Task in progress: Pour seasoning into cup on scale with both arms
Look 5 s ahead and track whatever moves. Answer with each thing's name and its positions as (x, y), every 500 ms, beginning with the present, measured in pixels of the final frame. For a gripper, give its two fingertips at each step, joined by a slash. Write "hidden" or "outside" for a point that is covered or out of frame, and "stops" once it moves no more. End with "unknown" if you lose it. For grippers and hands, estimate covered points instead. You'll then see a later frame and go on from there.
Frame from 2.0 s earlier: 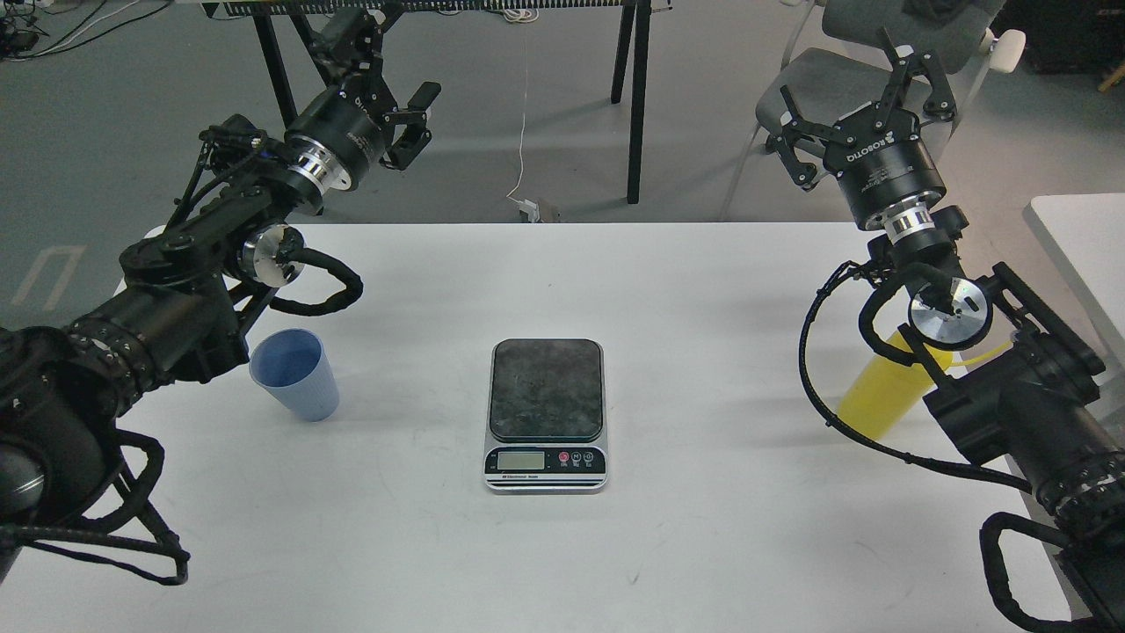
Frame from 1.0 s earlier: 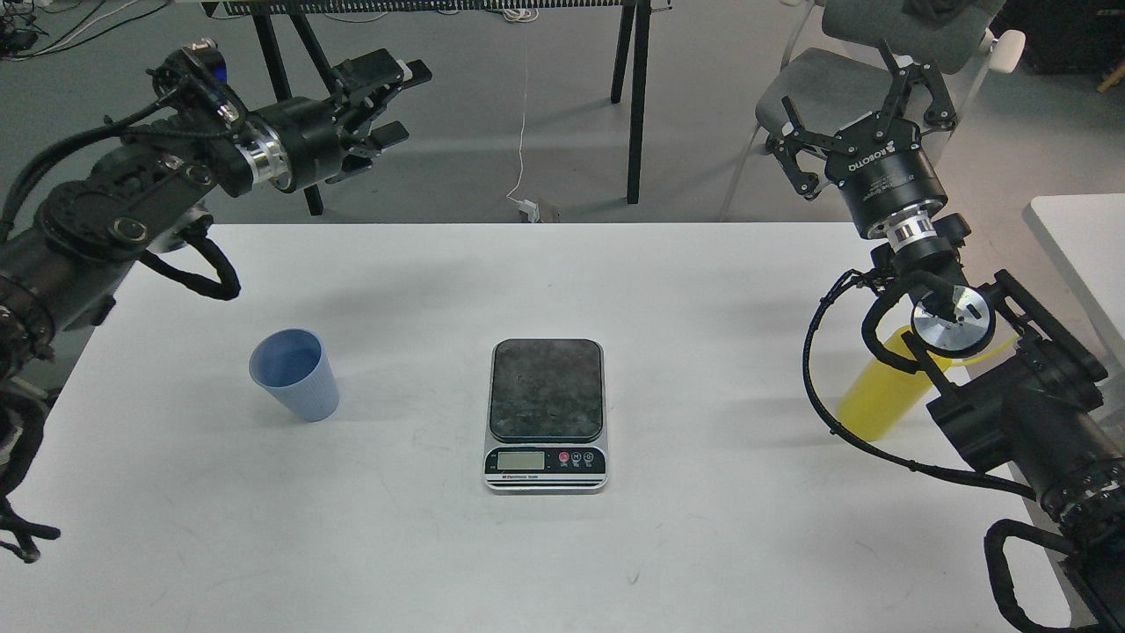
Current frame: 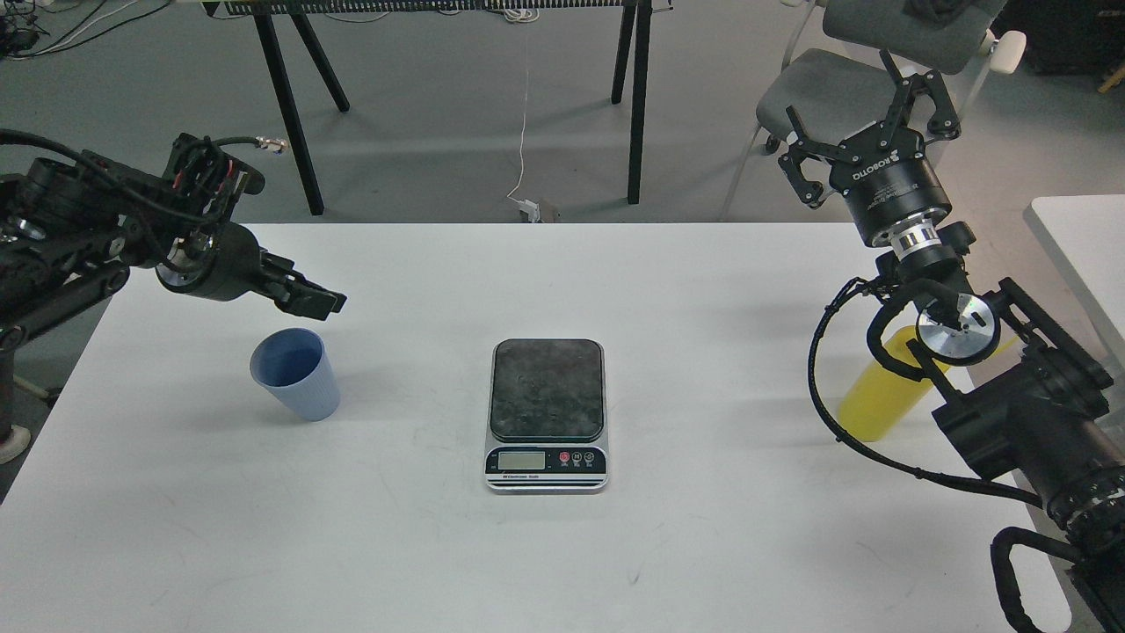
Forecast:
blue plastic cup: (295, 373) (295, 373) (295, 373) (295, 373) (287, 371) (294, 361) (409, 308) (499, 311) (532, 338) (559, 367) (557, 365)
robot's left gripper: (346, 309)/(299, 276) (303, 341)/(254, 311) (283, 354)/(241, 331) (285, 362)/(257, 345) (264, 357)/(263, 356) (272, 356)/(271, 356) (387, 286)/(386, 285) (506, 282)/(505, 280) (528, 312)/(527, 310) (555, 345)/(553, 342) (536, 343)/(535, 340)
robot's right gripper: (885, 53)/(798, 104) (881, 56)/(795, 107) (881, 55)/(795, 105) (881, 55)/(795, 106) (879, 56)/(793, 107) (881, 56)/(795, 107) (885, 55)/(798, 106) (895, 62)/(809, 113) (891, 66)/(805, 116) (888, 75)/(804, 124) (888, 82)/(804, 131)

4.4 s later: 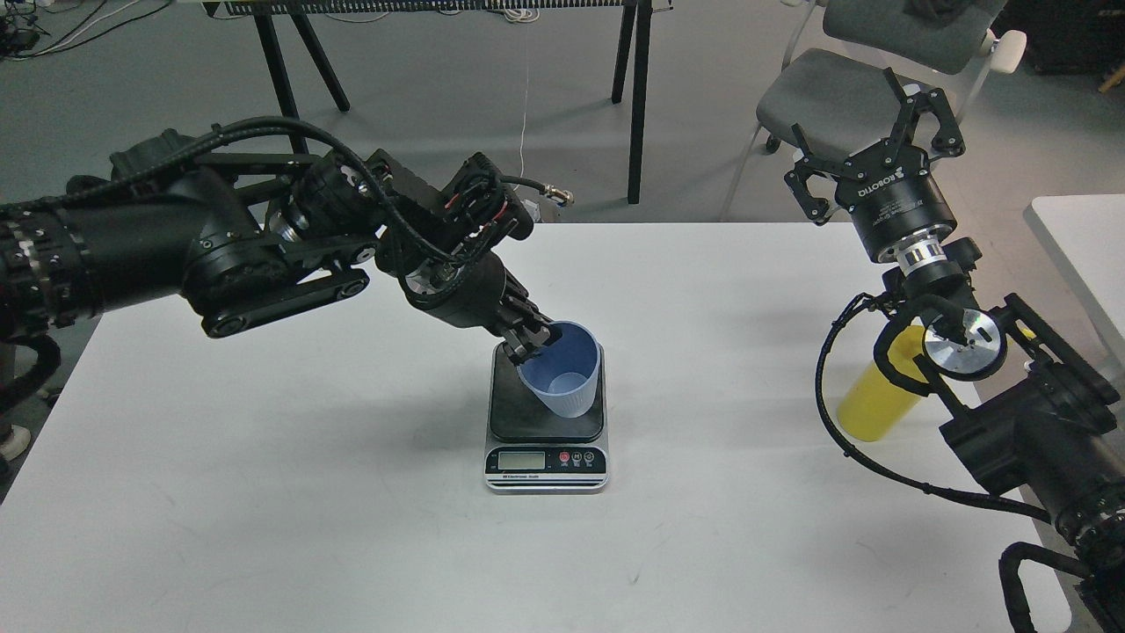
robot's left gripper: (554, 343)/(553, 341) (536, 342)/(535, 340) (543, 343)/(541, 339) (558, 343)/(550, 329) (576, 311)/(559, 289) (558, 93)/(532, 92) (219, 34)/(238, 81) (224, 72)/(249, 119) (249, 97)/(273, 144) (247, 126)/(270, 172) (239, 134)/(262, 179)
robot's right gripper: (889, 73)/(804, 122) (888, 82)/(804, 131) (888, 83)/(805, 132) (889, 83)/(805, 131) (888, 84)/(805, 132) (897, 93)/(813, 140) (1079, 47)/(970, 93) outside (1123, 428)/(1033, 445) (985, 404)/(908, 424) (933, 360)/(858, 382)

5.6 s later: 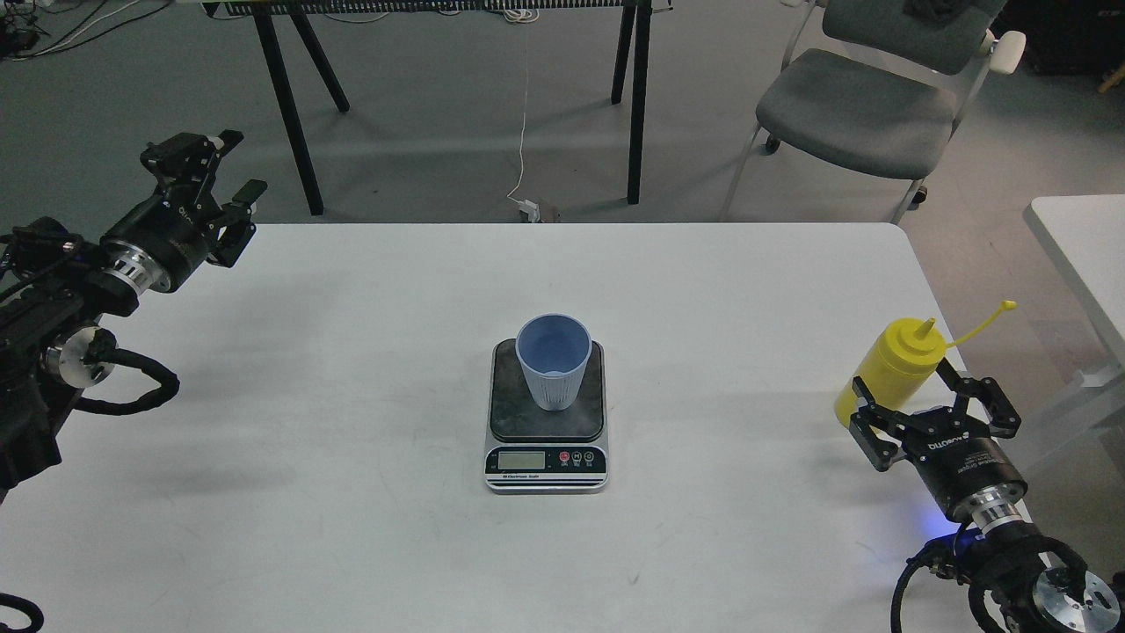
yellow squeeze bottle: (891, 373) (895, 375) (902, 368) (909, 361) (912, 362) (912, 361) (914, 355) (908, 342) (893, 241) (683, 70) (575, 112)
robot's left gripper: (240, 138)/(262, 183) (241, 138)/(263, 183) (242, 140)/(264, 185) (240, 138)/(262, 183) (236, 139)/(258, 184) (223, 135)/(245, 181) (219, 136)/(241, 181) (216, 136)/(238, 181) (220, 132)/(242, 178) (232, 99)/(256, 146) (244, 98)/(268, 145)
robot's right gripper: (938, 359)/(863, 378) (962, 358)/(882, 376) (957, 354)/(895, 369) (961, 354)/(906, 367) (977, 375)/(896, 395) (972, 350)/(891, 368) (961, 333)/(891, 348) (924, 331)/(887, 340) (908, 195)/(872, 222) (652, 67)/(664, 97) (548, 121)/(578, 124)

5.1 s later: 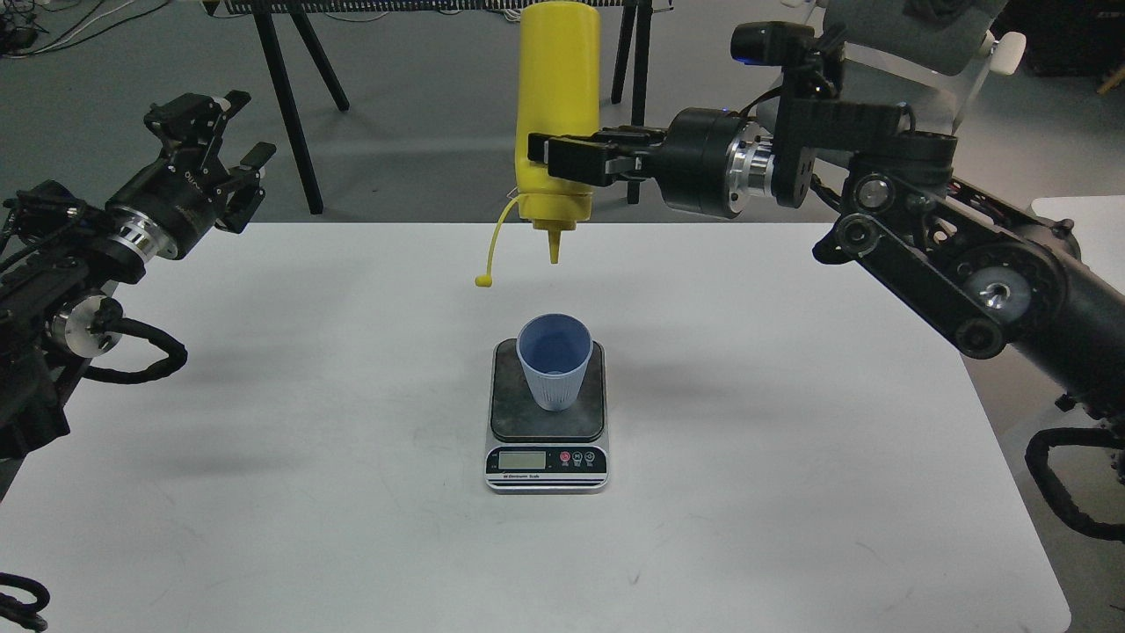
yellow squeeze bottle: (557, 120) (536, 170) (532, 203) (530, 223) (519, 217) (609, 191) (789, 146) (929, 152) (1000, 242) (962, 289) (924, 314)
robot's left gripper: (246, 99)/(270, 146) (252, 95)/(275, 142) (258, 96)/(282, 143) (261, 91)/(285, 139) (261, 86)/(285, 134) (260, 86)/(285, 133) (267, 84)/(291, 132) (282, 91)/(304, 139) (292, 97)/(314, 144) stops
robot's right gripper: (534, 133)/(565, 131) (497, 240)/(525, 214) (518, 274)/(543, 242) (518, 255)/(544, 223) (513, 249)/(539, 218) (516, 221)/(544, 190) (835, 0)/(853, 33) (1014, 84)/(953, 113) (1073, 242)/(1014, 241) (984, 285)/(930, 281) (950, 308)/(898, 304)

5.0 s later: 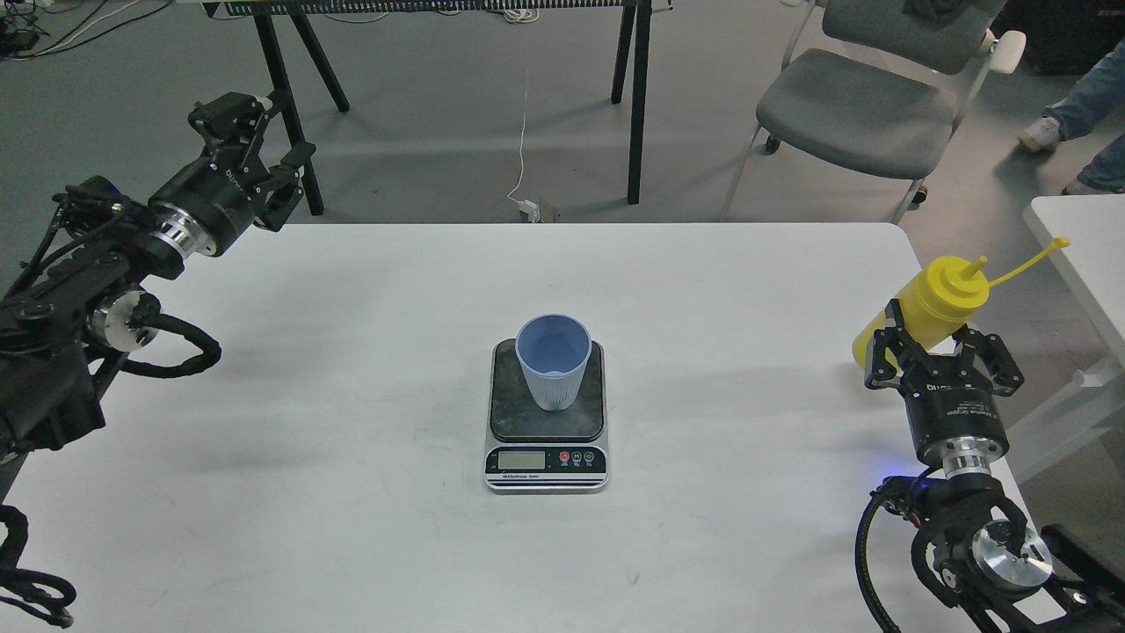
yellow squeeze bottle: (923, 315) (907, 339) (896, 348) (885, 357) (879, 363) (878, 371) (882, 378) (877, 379) (869, 380) (876, 391) (882, 396)
robot's right gripper: (949, 309)/(896, 306) (936, 330)/(883, 327) (924, 335)/(872, 333) (914, 348)/(861, 346) (914, 354)/(855, 352) (920, 363)/(842, 360) (918, 369)/(839, 366) (917, 391)/(838, 388) (900, 395)/(821, 396) (903, 411)/(825, 412) (937, 436)/(855, 439)

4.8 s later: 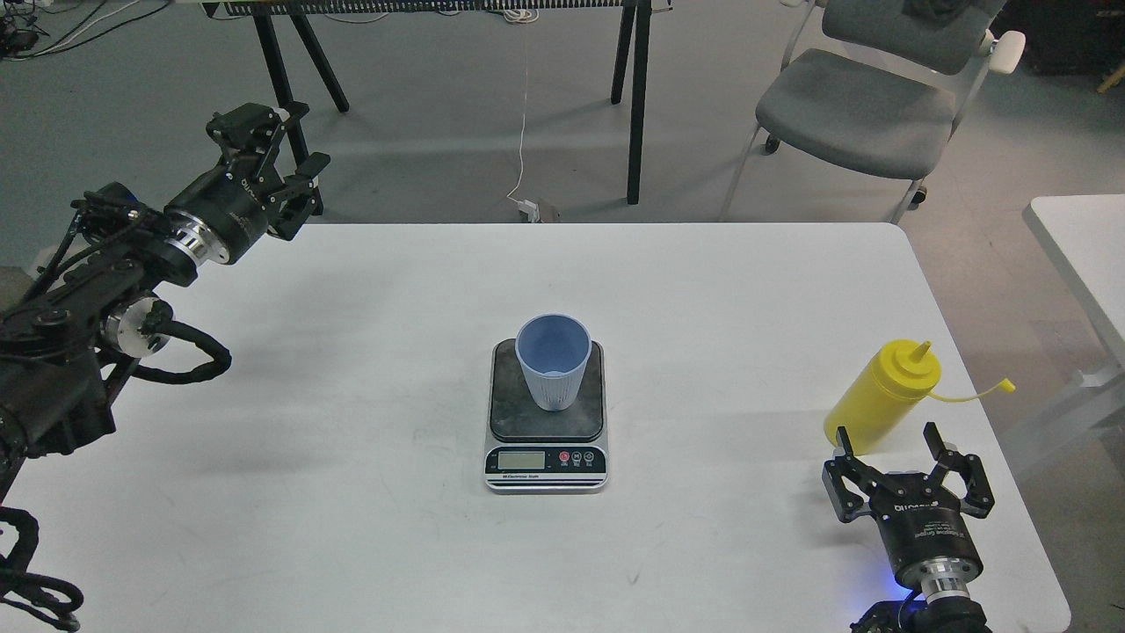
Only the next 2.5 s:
robot's left gripper: (305, 109)/(325, 155) (311, 111)/(331, 157) (321, 109)/(341, 156) (319, 99)/(340, 146) (324, 99)/(345, 147) (319, 74)/(342, 123)
robot's right gripper: (928, 425)/(847, 428) (986, 435)/(901, 446) outside/(1082, 361) outside (899, 1)/(811, 70) (818, 114)/(746, 172)

